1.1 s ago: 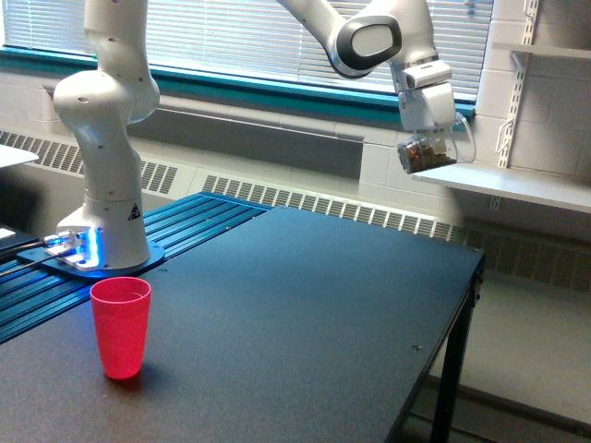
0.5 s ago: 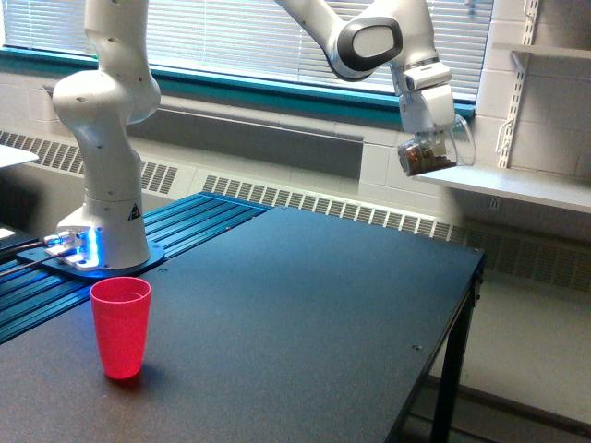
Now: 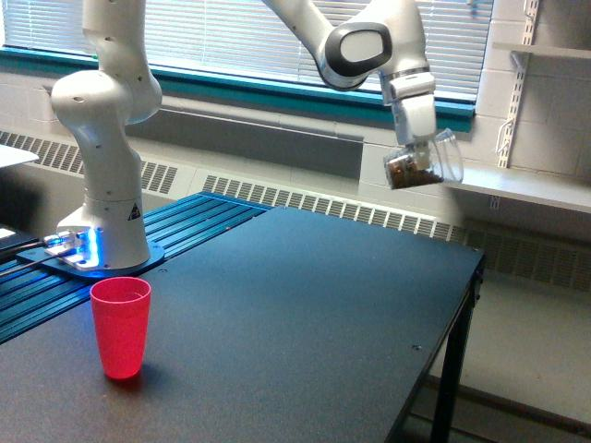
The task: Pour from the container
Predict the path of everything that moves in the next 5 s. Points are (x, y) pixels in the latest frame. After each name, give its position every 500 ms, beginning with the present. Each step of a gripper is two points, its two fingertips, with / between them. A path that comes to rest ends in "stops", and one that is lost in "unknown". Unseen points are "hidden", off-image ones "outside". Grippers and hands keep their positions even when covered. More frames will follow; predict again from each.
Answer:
clear plastic cup: (424, 163) (389, 173) (354, 183) (319, 193) (267, 208) (235, 209) (205, 217) (185, 217) (165, 218) (143, 222) (123, 228)
brown almonds: (409, 174) (373, 183) (337, 192) (301, 200) (251, 210) (227, 215) (196, 221) (178, 220) (160, 220) (142, 223) (125, 227)
gripper: (420, 168)/(419, 168) (392, 185)/(393, 185) (361, 186)/(363, 187) (310, 197)/(313, 197) (261, 209)/(265, 209) (227, 212)/(232, 212) (196, 218)/(201, 219) (173, 220)/(178, 221) (161, 218)/(166, 219) (139, 219)/(144, 220) (119, 222)/(124, 223)

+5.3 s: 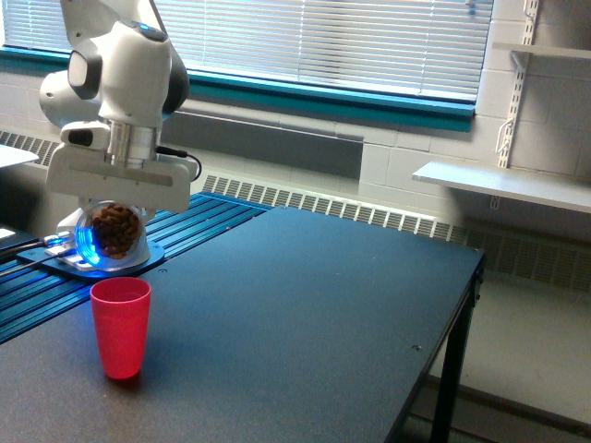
clear plastic cup: (112, 232) (114, 239) (120, 244) (122, 246) (122, 246) (120, 246) (123, 246) (125, 245) stops
brown almonds: (115, 230) (117, 241) (121, 250) (122, 254) (122, 257) (120, 260) (122, 262) (124, 310) (126, 357) stops
gripper: (112, 228)/(118, 229) (111, 235)/(117, 236) (117, 240)/(122, 241) (119, 241)/(125, 242) (118, 241)/(124, 242) (115, 240)/(121, 241) (118, 240)/(124, 241) (120, 238)/(126, 240) (119, 236)/(124, 237) (119, 235)/(125, 236) (123, 232)/(129, 233)

